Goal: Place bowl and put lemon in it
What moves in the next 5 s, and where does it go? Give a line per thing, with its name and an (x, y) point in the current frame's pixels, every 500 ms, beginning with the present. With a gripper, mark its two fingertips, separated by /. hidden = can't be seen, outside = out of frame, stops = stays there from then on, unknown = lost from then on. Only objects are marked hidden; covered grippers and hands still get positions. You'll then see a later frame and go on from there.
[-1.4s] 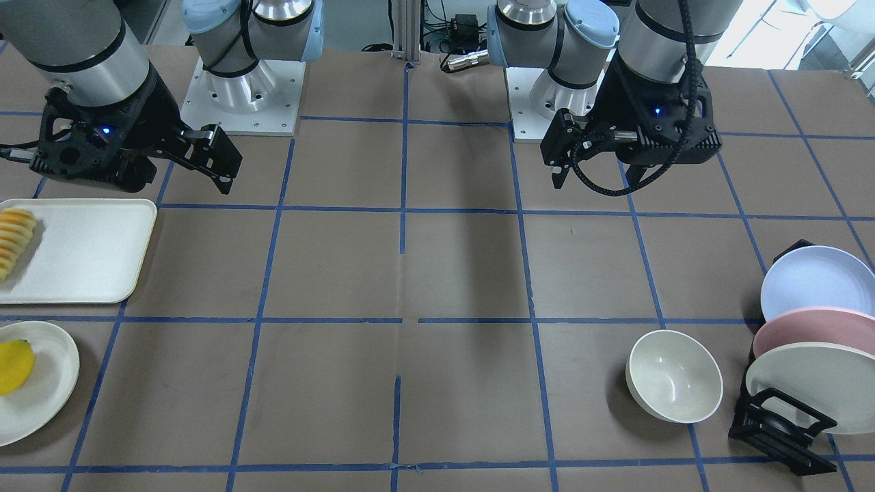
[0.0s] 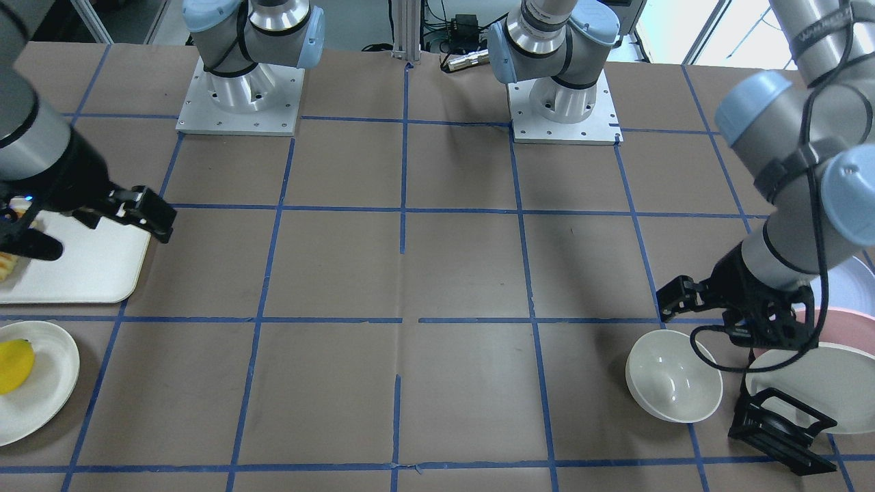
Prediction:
white bowl: (674, 376) (674, 376) (674, 376) (674, 376) (669, 375) (656, 372) (623, 366) (527, 349) (489, 346) (450, 342) (416, 339)
yellow lemon: (10, 366) (10, 366) (10, 366) (10, 366) (8, 359) (3, 342) (1, 326) (12, 312) (74, 311) (137, 311) (200, 311)
robot's left gripper: (722, 318)/(664, 315) (734, 376)/(679, 367) (724, 384)/(672, 377) (718, 381)/(671, 380) (703, 379)/(676, 378) (689, 379)/(689, 379) (669, 369)/(669, 369) (545, 355)/(545, 355) (464, 343)/(464, 343) (450, 341)/(448, 341) (488, 333)/(442, 329)
robot's right gripper: (167, 236)/(100, 223) (46, 299)/outside (7, 364)/outside (16, 383)/outside (26, 383)/outside (13, 368)/outside outside (30, 323)/outside (102, 320)/(54, 314) (171, 320)/(124, 315) (226, 317)/(182, 311)

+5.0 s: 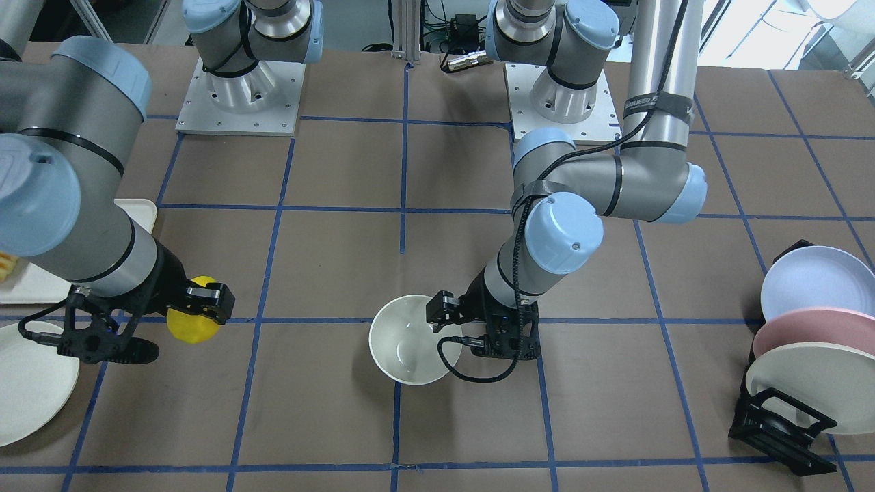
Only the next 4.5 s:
yellow lemon: (193, 310) (263, 320) (333, 329) (403, 339) (412, 342) (418, 344) stops
robot's left gripper: (482, 334)/(438, 330) (585, 294)/(524, 288) (627, 223)/(558, 218) (644, 208)/(575, 204) (643, 200)/(575, 197) stops
robot's right gripper: (220, 317)/(175, 312) (286, 316)/(243, 310) (373, 329)/(332, 323) (421, 335)/(383, 330) (430, 342)/(393, 338) (435, 345)/(399, 342) (435, 345)/(397, 341) (439, 339)/(386, 334) (387, 325)/(327, 314) (273, 279)/(207, 263)

